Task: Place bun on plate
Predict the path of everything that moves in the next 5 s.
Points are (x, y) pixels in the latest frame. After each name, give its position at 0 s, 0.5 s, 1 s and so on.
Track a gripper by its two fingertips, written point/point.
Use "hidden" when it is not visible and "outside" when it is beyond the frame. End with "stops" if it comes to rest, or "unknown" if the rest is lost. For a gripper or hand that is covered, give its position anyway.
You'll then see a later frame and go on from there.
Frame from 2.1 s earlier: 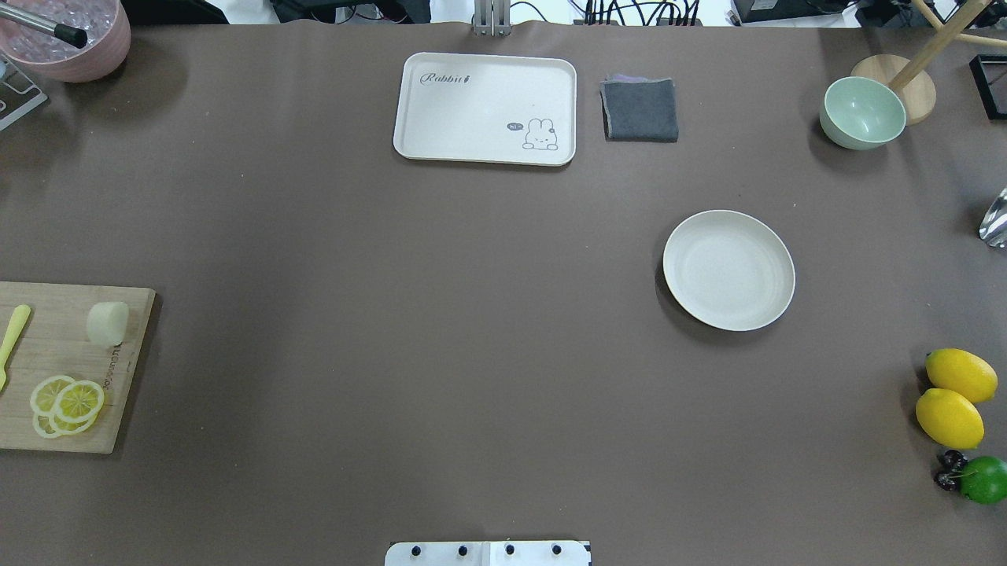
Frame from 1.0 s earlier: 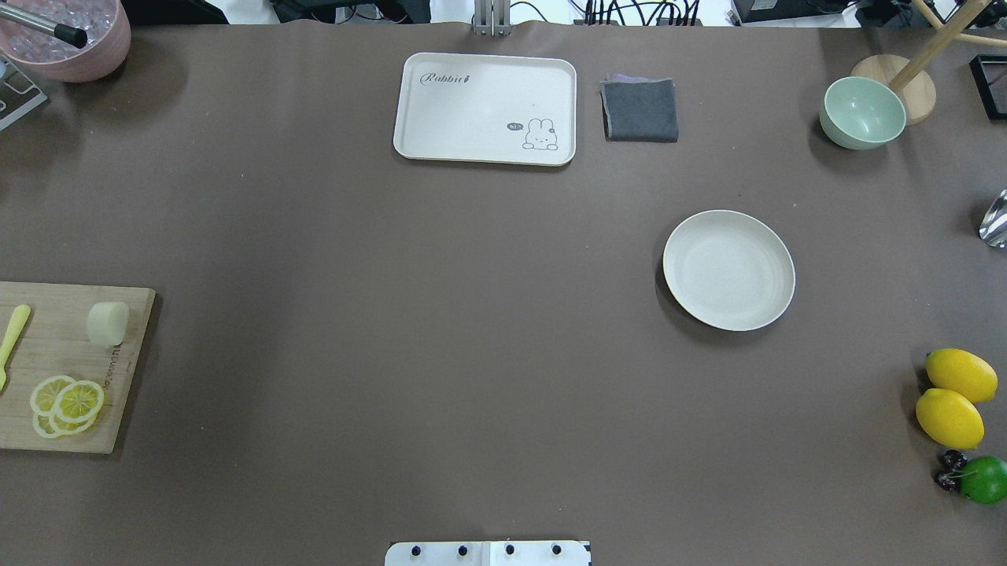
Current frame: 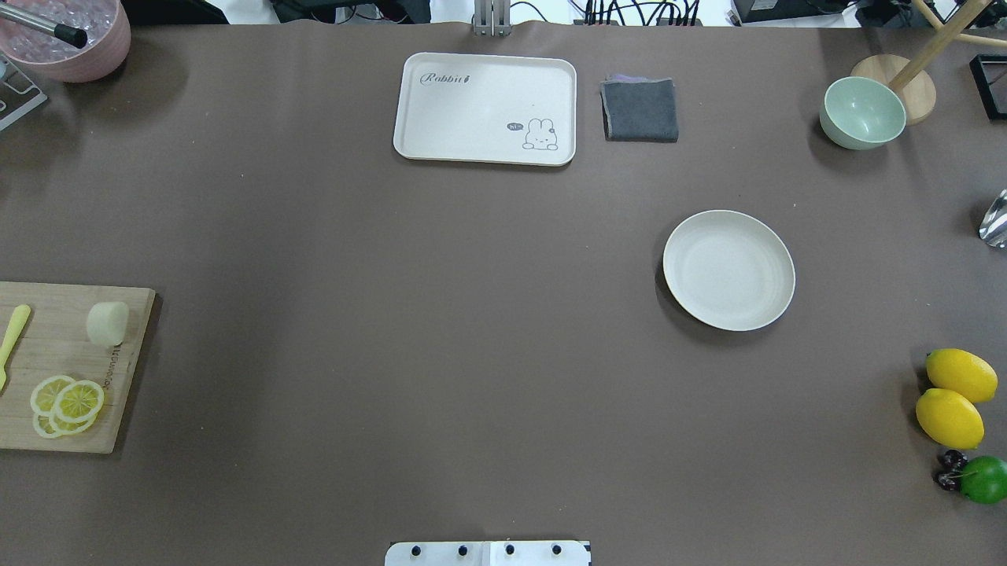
round white plate: (728, 270) (728, 270) (728, 270) (728, 270) (728, 270) (728, 270) (728, 270) (728, 270) (717, 267) (666, 256) (538, 291)
robot's right gripper: outside outside outside outside outside (867, 256)/(923, 255) (794, 268)/(833, 269) (776, 275)/(802, 278) (779, 276)/(782, 276) (721, 259)/(724, 260) (603, 302)/(605, 303)

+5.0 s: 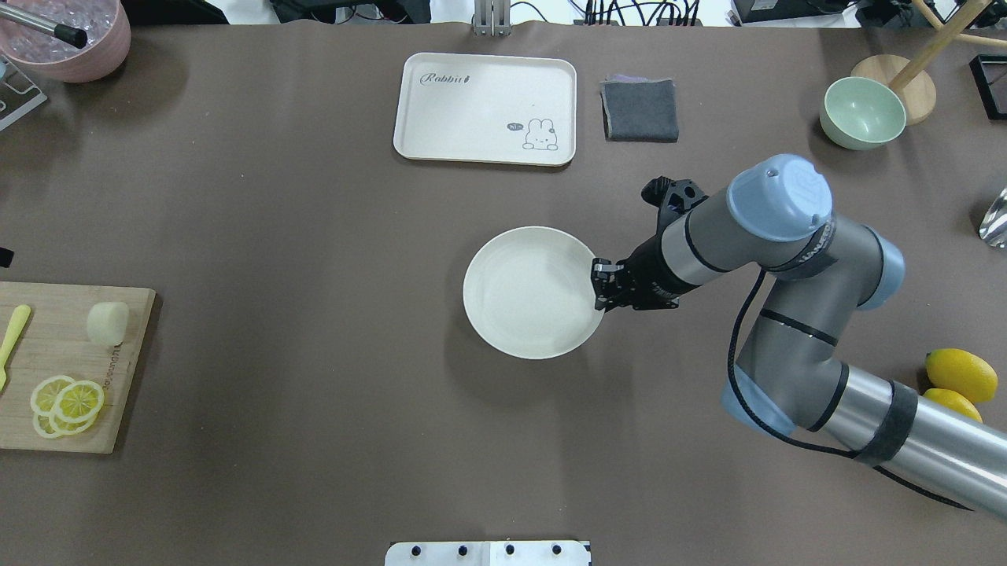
round white plate: (533, 292) (514, 311) (495, 329) stops
small white bun: (107, 324) (107, 324) (107, 324) (107, 324) (107, 324) (107, 324) (125, 316) (159, 301) (288, 285) (416, 287) (508, 318)
robot's left gripper: outside/(1, 260) (37, 297)/(97, 299) (68, 314)/(127, 314) (76, 317)/(133, 318) (78, 322)/(127, 322) (88, 323)/(122, 323) (107, 318)/(128, 318) (148, 299)/(167, 298) (262, 255)/(281, 251) (412, 292)/(432, 288) (493, 331)/(511, 327)
robot's right gripper: (600, 304)/(602, 305) (557, 341)/(560, 342) (553, 347)/(556, 348) (547, 343)/(561, 348) (529, 332)/(579, 350) (528, 331)/(581, 350) (537, 312)/(590, 332) (625, 249)/(678, 272) (761, 247)/(813, 261) (878, 266)/(929, 273) (940, 280)/(992, 285)

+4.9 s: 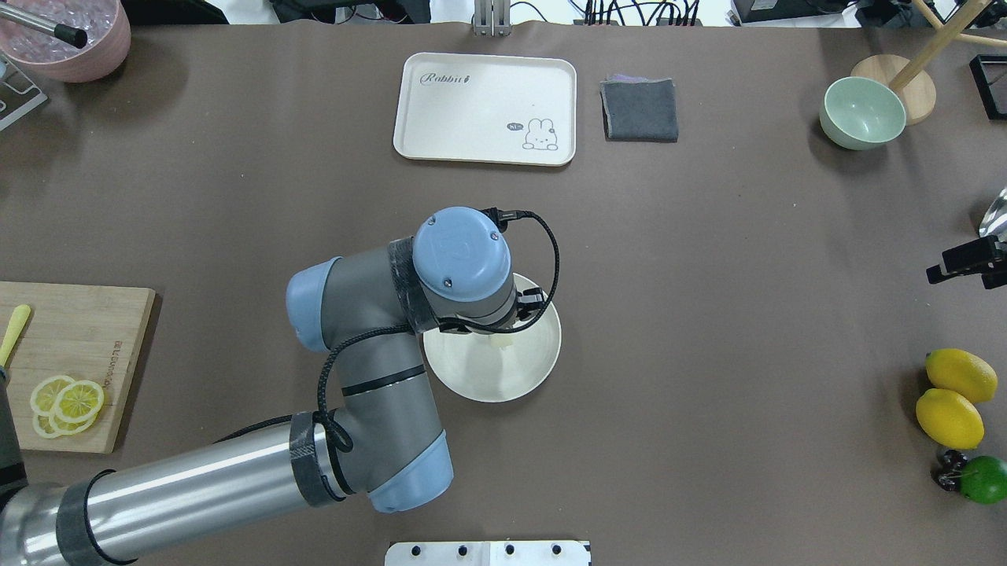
small white bun: (508, 313) (507, 332) (499, 335) stops
robot's left gripper: (486, 323)/(505, 319) (494, 335)/(514, 332) (474, 329)/(515, 325) (363, 277)/(425, 277) (171, 223)/(236, 232) outside/(46, 228) outside outside outside outside outside
robot's right gripper: (930, 278)/(982, 282) (951, 285)/(1004, 290) (960, 283)/outside (965, 282)/outside (975, 280)/outside (985, 276)/outside (992, 274)/outside (1005, 273)/outside stops

